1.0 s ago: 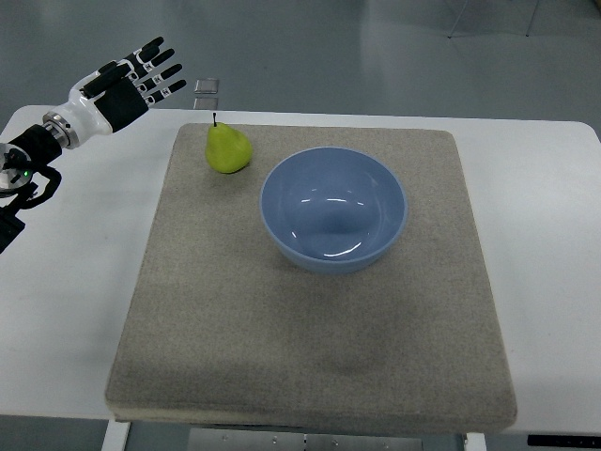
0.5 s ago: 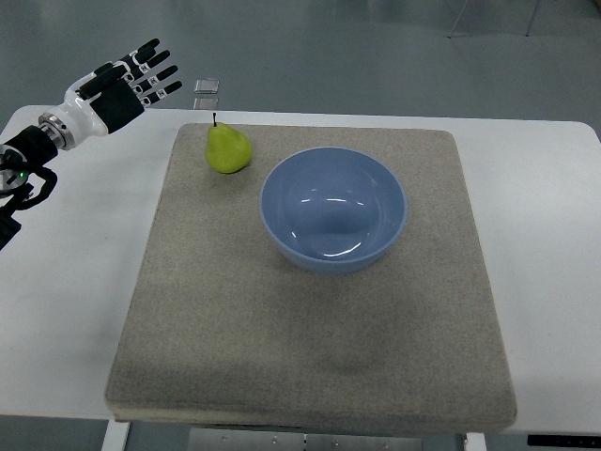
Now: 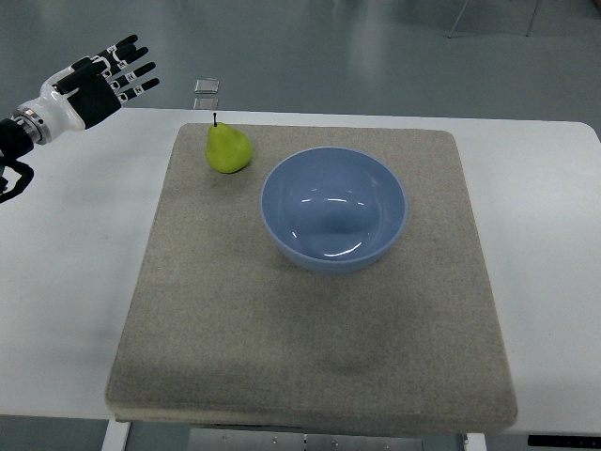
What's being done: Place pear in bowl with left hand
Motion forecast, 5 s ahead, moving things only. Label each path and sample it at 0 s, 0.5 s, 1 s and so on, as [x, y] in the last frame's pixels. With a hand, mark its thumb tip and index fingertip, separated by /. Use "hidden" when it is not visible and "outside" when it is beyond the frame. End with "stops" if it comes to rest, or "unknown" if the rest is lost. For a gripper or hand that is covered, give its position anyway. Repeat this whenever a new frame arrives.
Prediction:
green pear: [228, 149] [228, 149] [228, 149] [228, 149] [228, 149] [228, 149] [227, 150] [226, 148] [222, 133] [236, 124] [276, 128]
black and white robot hand: [104, 65]/[136, 38] [136, 99]/[162, 58] [168, 132]/[189, 78] [190, 151]/[210, 91] [206, 160]/[228, 101] [222, 169]/[246, 110] [223, 172]/[244, 132] [224, 167]/[241, 130] [220, 155]/[238, 117] [228, 148]/[258, 108] [261, 155]/[304, 113]

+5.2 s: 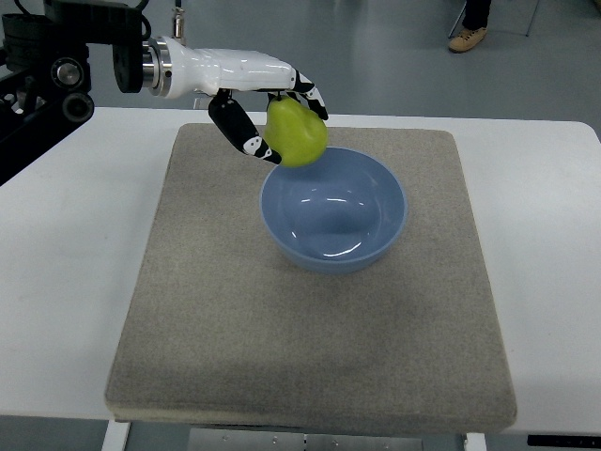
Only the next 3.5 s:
green pear: [296, 133] [322, 172] [326, 196] [336, 233] [320, 229] stops
black and white robot hand: [279, 161]/[326, 117] [306, 197]/[351, 158] [307, 214]/[355, 175] [300, 193]/[360, 134] [280, 76]/[300, 10] [210, 28]/[212, 3] [164, 39]/[175, 13] [147, 62]/[181, 31]

